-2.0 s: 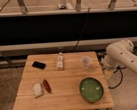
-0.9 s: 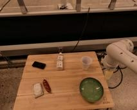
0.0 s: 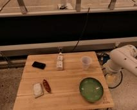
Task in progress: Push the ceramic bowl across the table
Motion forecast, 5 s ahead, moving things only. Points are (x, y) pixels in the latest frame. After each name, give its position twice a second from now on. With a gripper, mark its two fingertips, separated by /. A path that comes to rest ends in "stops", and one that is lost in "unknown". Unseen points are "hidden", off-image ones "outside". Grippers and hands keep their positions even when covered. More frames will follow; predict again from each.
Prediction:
robot's right gripper: (108, 84)/(104, 68) (108, 84)/(104, 68) (107, 85)/(103, 69) (107, 85)/(103, 68) (106, 85)/(102, 69) (106, 85)/(102, 69) (105, 85)/(102, 69) (105, 84)/(102, 68) (105, 84)/(102, 68) stops

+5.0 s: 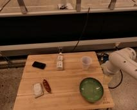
robot's right gripper: (104, 84)/(102, 68) (104, 83)/(102, 67) (104, 83)/(102, 67) (103, 81)/(102, 68) (104, 79)/(104, 72) (106, 79)/(106, 77) (107, 82)/(107, 80) (106, 85)/(106, 83) (105, 86)/(105, 84) (103, 87)/(103, 85) (100, 88)/(100, 86)

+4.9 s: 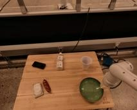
robot's right gripper: (101, 88)/(101, 86) (99, 88)/(99, 87) (97, 89)/(97, 87) (98, 90)/(98, 89) (95, 90)/(95, 89) (94, 91)/(94, 90) (93, 91)/(93, 89) (92, 90)/(92, 89) (92, 90)/(92, 89) (92, 89)/(92, 88) (91, 89)/(91, 87)

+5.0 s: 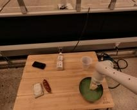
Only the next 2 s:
green ceramic bowl: (91, 89) (91, 89) (91, 88) (90, 87) (90, 86)
robot's right gripper: (91, 89)/(91, 87) (90, 88)/(90, 87) (91, 88)/(91, 86) (90, 87)/(90, 85) (89, 85)/(89, 84)

